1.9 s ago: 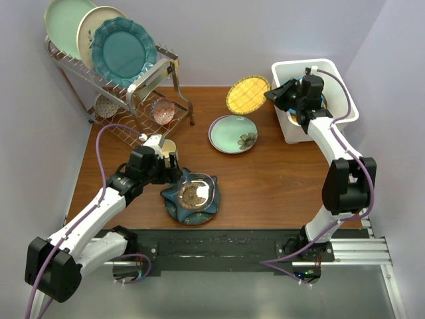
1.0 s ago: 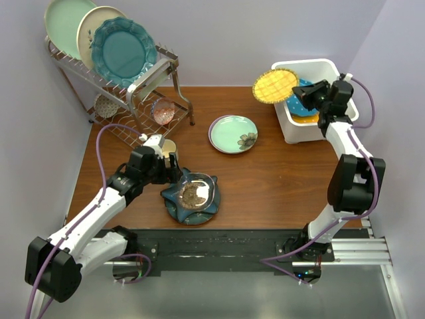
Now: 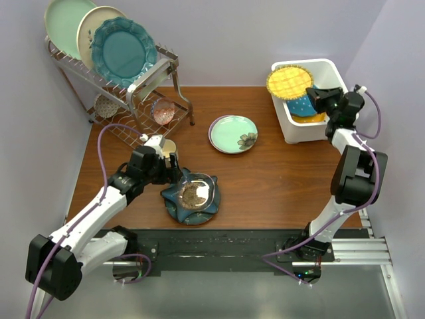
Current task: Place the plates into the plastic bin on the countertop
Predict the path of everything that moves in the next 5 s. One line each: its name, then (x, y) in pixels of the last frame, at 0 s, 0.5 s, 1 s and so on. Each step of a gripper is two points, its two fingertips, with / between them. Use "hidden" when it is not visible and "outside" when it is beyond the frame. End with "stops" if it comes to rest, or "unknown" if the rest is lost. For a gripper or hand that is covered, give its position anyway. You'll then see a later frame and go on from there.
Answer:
yellow woven plate: (290, 82) (293, 86) (297, 86) (300, 84) (303, 84) (303, 90) (302, 93) (303, 99) stops
robot's right gripper: (307, 89)/(307, 90) (310, 95)/(310, 96) (314, 96)/(314, 97) (317, 93)/(316, 94) (318, 94)/(318, 95) (319, 95)/(319, 98) (319, 95)/(318, 102) (321, 92)/(321, 102) (323, 82)/(323, 93) (276, 93)/(281, 102) (255, 119)/(264, 126)

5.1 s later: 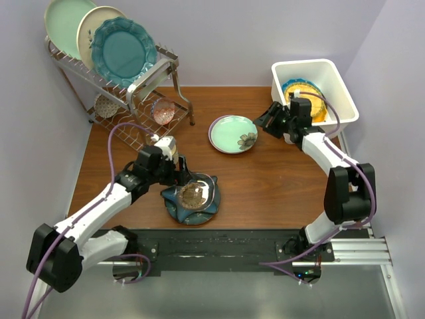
mint green flower plate: (234, 134) (234, 134) (234, 134) (234, 134) (233, 134) (230, 131) (229, 133) (230, 139) (233, 145) (235, 146) (237, 142)
purple plate: (231, 134) (231, 134) (231, 134) (231, 134) (231, 134) (228, 133) (227, 135) (227, 142) (229, 148) stops
robot's right gripper: (254, 122)/(263, 128) (252, 132)/(261, 138) (251, 133)/(260, 138) (248, 140)/(258, 144) (245, 143)/(255, 146) (248, 143)/(251, 145) (247, 139)/(247, 139) (249, 143)/(249, 143) (252, 148)/(252, 148) (254, 147)/(255, 147) (257, 143)/(257, 143)

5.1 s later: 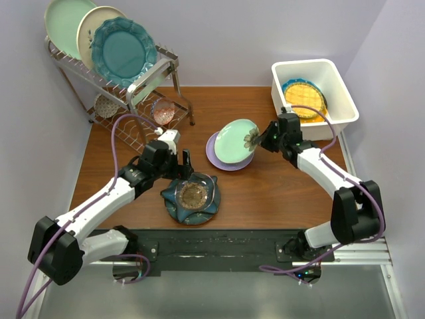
mint green flower plate: (237, 141) (239, 127) (244, 111) (253, 100) (264, 91) (275, 82) (285, 80) (296, 86) (307, 82) (307, 85) (305, 90)
robot's right gripper: (257, 140)/(257, 140) (261, 131)/(261, 132) (265, 114)/(265, 115) (273, 105)/(273, 105) (284, 99)/(284, 99) (294, 92)/(294, 92) (303, 90)/(303, 91) (312, 98)/(312, 99) (322, 97)/(322, 98) (321, 99)/(321, 99) (320, 102)/(320, 103)

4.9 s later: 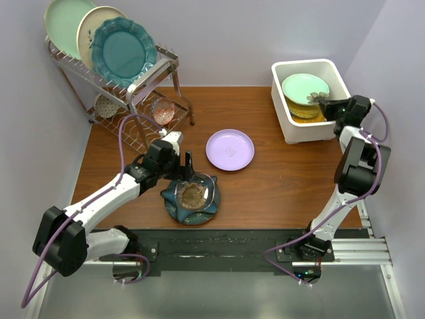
robot's right gripper: (320, 101)/(320, 101) (319, 103)/(319, 105) (319, 99)/(320, 107) (320, 94)/(321, 104) (325, 81)/(327, 92) (287, 85)/(293, 94) (265, 103)/(274, 109) (256, 127)/(265, 133) (248, 146)/(257, 151) (248, 153)/(254, 157) (245, 156)/(250, 158)

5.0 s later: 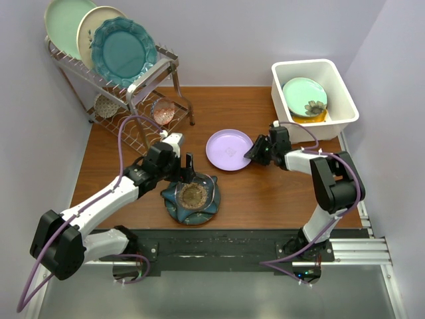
purple plate: (230, 150) (227, 150) (226, 151) (226, 139) (233, 138) (236, 149) (234, 147) (233, 136) (243, 113) (260, 98) (277, 87)
robot's left gripper: (174, 170)/(194, 174) (174, 170)/(194, 174) (174, 170)/(194, 174) (171, 169)/(191, 173) (162, 167)/(184, 172) (167, 169)/(187, 175) (170, 168)/(189, 173) (182, 169)/(199, 174) (186, 166)/(202, 174) (189, 168)/(205, 177) (189, 170)/(206, 179)
robot's right gripper: (245, 156)/(250, 158) (246, 156)/(247, 157) (245, 157)/(246, 157) (247, 146)/(247, 146) (255, 143)/(256, 143) (259, 154)/(260, 154) (257, 153)/(257, 153) (255, 138)/(256, 138) (263, 122)/(264, 123) (281, 109)/(281, 110) (294, 102)/(295, 103)

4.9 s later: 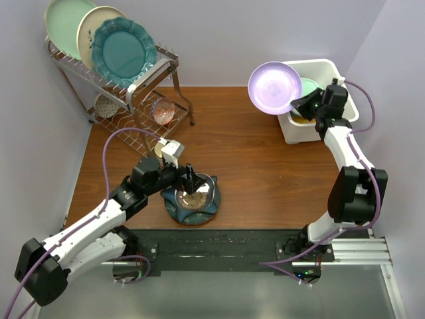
purple plate: (275, 88) (290, 82) (298, 82) (304, 82) (306, 88) (308, 96) (311, 104) stops
robot's left gripper: (189, 170)/(205, 179) (189, 175)/(206, 184) (189, 176)/(206, 185) (188, 177)/(205, 185) (185, 175)/(203, 184) (184, 175)/(202, 183) (182, 175)/(200, 183) (180, 177)/(199, 184) (170, 180)/(191, 183) (170, 185)/(189, 186) (176, 184)/(188, 185)
robot's right gripper: (293, 103)/(294, 103) (305, 100)/(305, 101) (312, 100)/(312, 101) (315, 101)/(316, 102) (316, 100)/(318, 106) (321, 101)/(325, 113) (331, 95)/(336, 110) (300, 95)/(307, 107) (264, 117)/(274, 125) (243, 146)/(253, 153) (239, 160)/(250, 166)

